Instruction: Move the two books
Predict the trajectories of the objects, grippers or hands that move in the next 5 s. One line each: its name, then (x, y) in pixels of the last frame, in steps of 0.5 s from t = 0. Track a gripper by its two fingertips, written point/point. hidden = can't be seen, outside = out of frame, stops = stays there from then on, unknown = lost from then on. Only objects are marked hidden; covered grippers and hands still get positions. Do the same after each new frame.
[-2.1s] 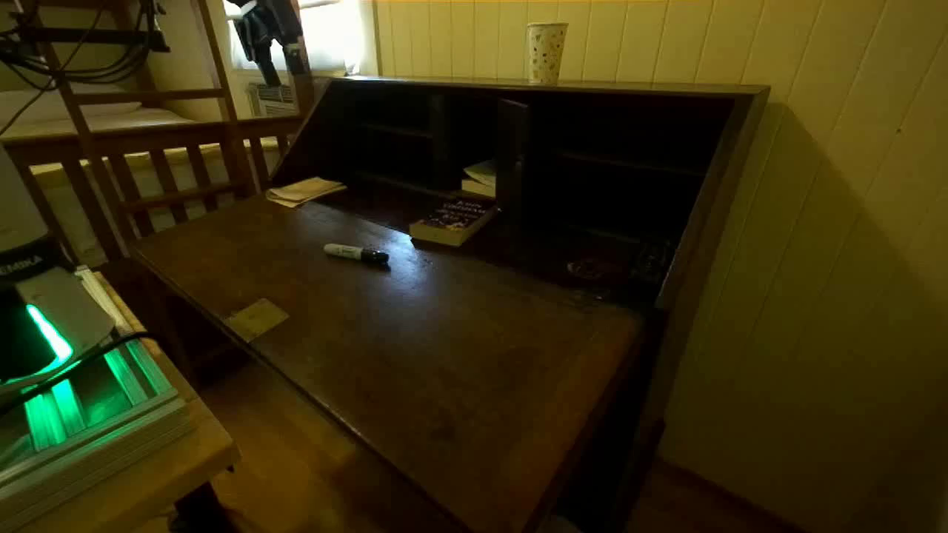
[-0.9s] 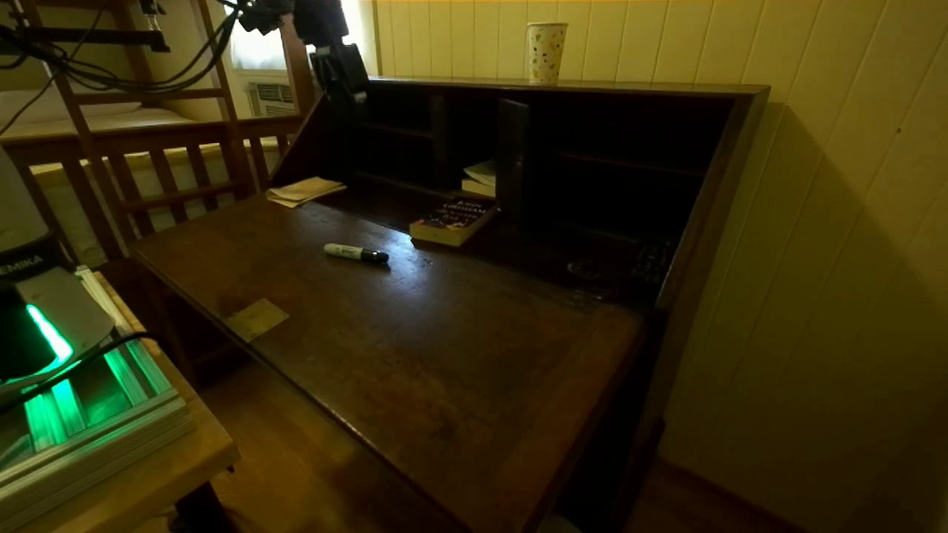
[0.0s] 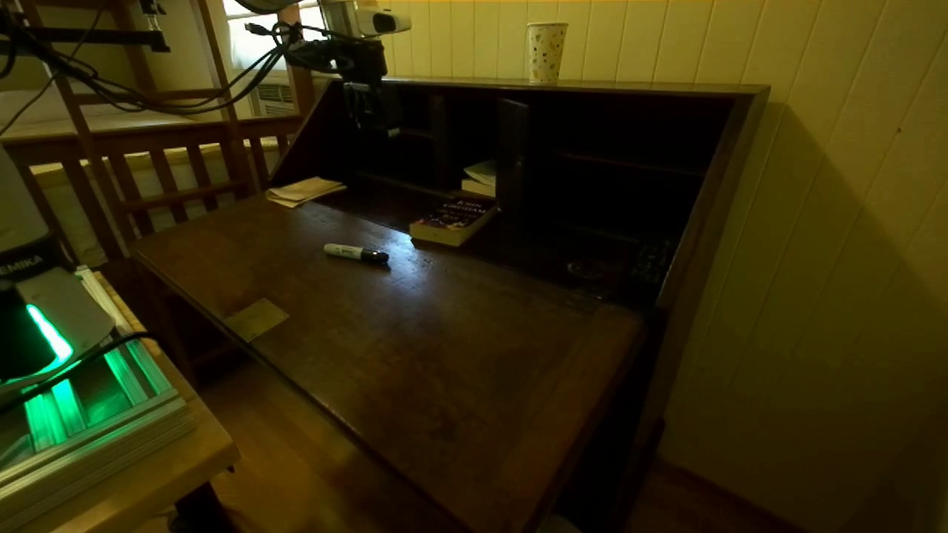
dark paperback book: (453, 222) (453, 222) (453, 222) (456, 222) (451, 217) (426, 209) (396, 201) (377, 197) stops
gripper: (396, 149)/(372, 143) (403, 174)/(379, 169) (435, 197)/(410, 192) (448, 217)/(432, 212) (441, 212)/(438, 211) (405, 201)/(405, 201) (379, 196)/(379, 196) (360, 192)/(360, 192) (354, 187)/(354, 187) (381, 165)/(381, 165) (418, 161)/(418, 161)

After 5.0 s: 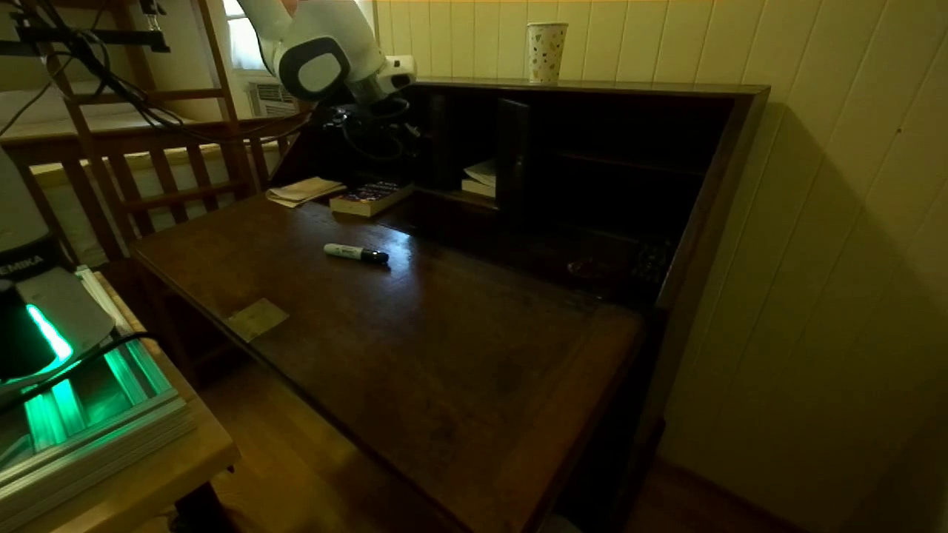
gripper: (418, 161)/(418, 161) (429, 163)/(428, 163) (429, 166)/(429, 166) (450, 169)/(450, 169) (464, 170)/(464, 170) (473, 171)/(473, 171) (482, 175)/(482, 175) (486, 180)/(486, 179) (483, 181)/(483, 181) (478, 183)/(478, 183) (474, 188)/(474, 188)

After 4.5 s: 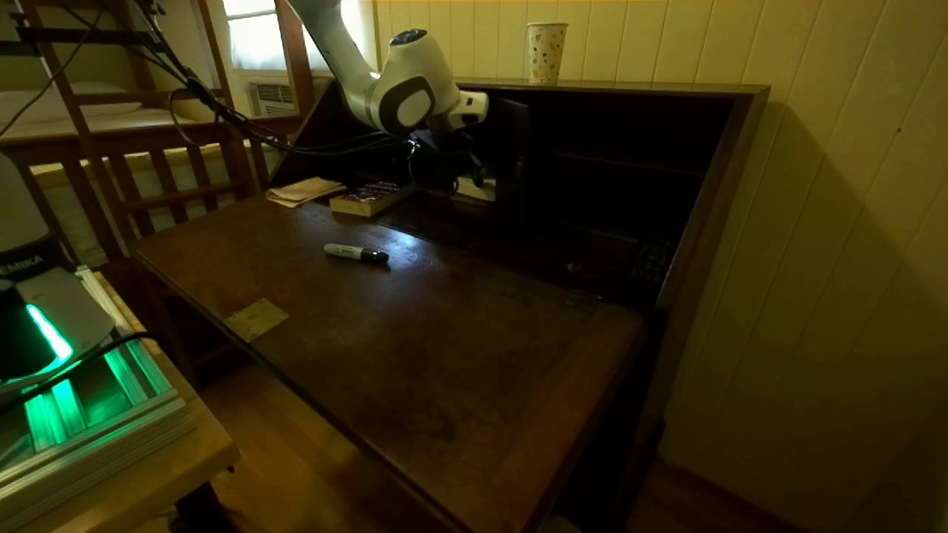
gripper: (478, 183)/(478, 183) (474, 188)/(474, 188) (462, 203)/(461, 202) (469, 182)/(469, 182) (469, 174)/(469, 174) (477, 176)/(476, 176) (479, 183)/(478, 183) (477, 184)/(477, 183) (474, 186)/(474, 186) (467, 188)/(466, 188) (460, 193)/(460, 193)

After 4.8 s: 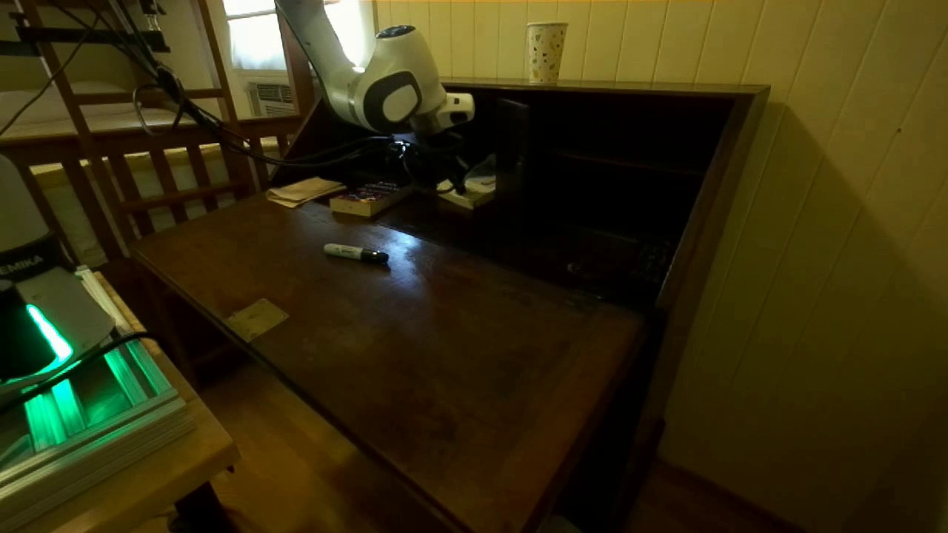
white illustrated book: (476, 187) (469, 188) (463, 189) (454, 192) (448, 193) (446, 194) (446, 194) (446, 195) (449, 202) (446, 207) (443, 210)
gripper: (461, 191)/(461, 191) (457, 194)/(457, 194) (443, 197)/(442, 197) (430, 200)/(430, 200) (418, 203)/(418, 203) (432, 180)/(432, 179) (431, 178)/(431, 178) (441, 196)/(441, 196) (449, 201)/(449, 201) (446, 205)/(446, 204) (436, 208)/(436, 208)

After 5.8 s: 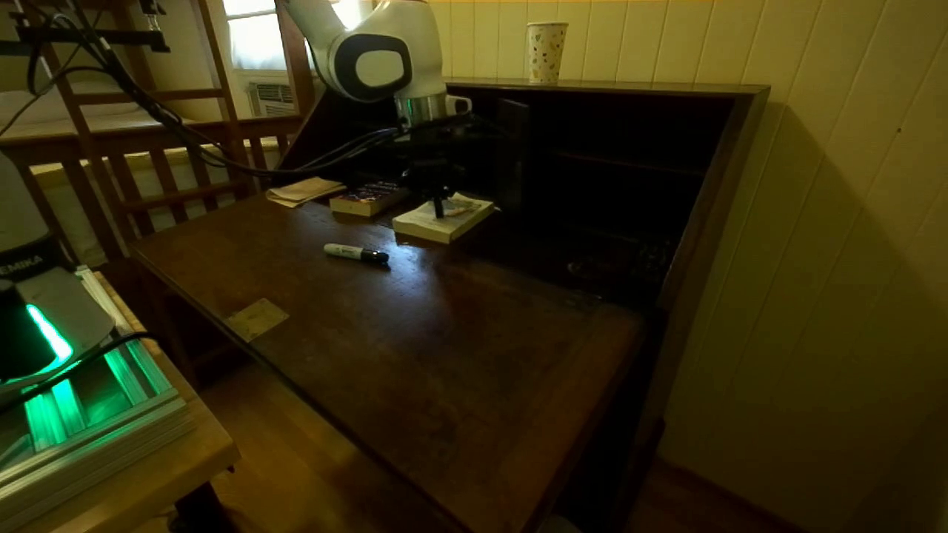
white illustrated book: (443, 218) (444, 218) (444, 218) (446, 228) (449, 238) (453, 254) stops
gripper: (441, 215)/(441, 216) (443, 216)/(442, 216) (444, 216)/(443, 216) (439, 220)/(439, 220) (446, 239)/(446, 239) (448, 259)/(448, 259) (447, 262)/(447, 262) (460, 255)/(460, 255) (487, 221)/(487, 221) (510, 180)/(505, 174) (497, 174)/(486, 158)

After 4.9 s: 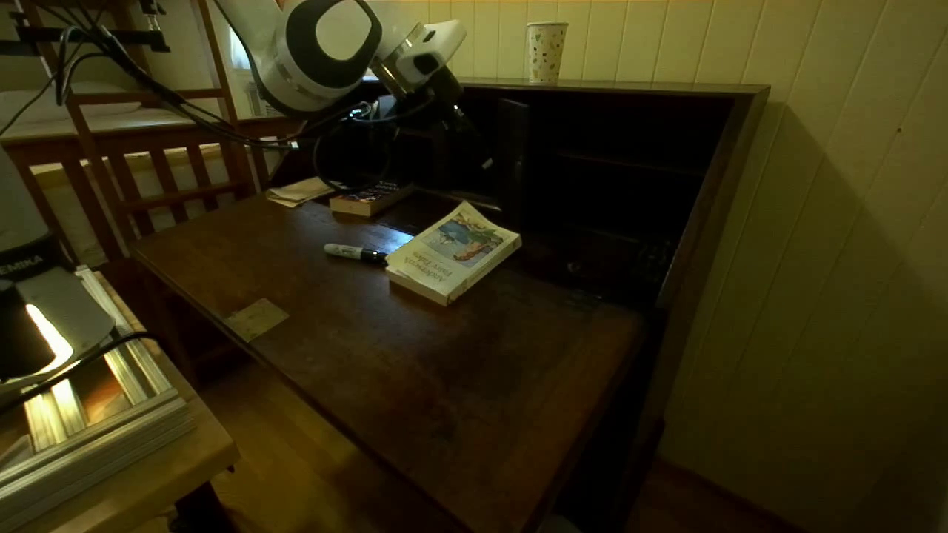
gripper: (497, 174)/(486, 158) (498, 173)/(486, 157) (495, 165)/(478, 146) (511, 161)/(485, 143) (533, 147)/(503, 129) (539, 139)/(505, 122) (542, 134)/(507, 117) (543, 133)/(507, 114) (528, 146)/(496, 124) (519, 147)/(489, 123) (506, 146)/(475, 121)

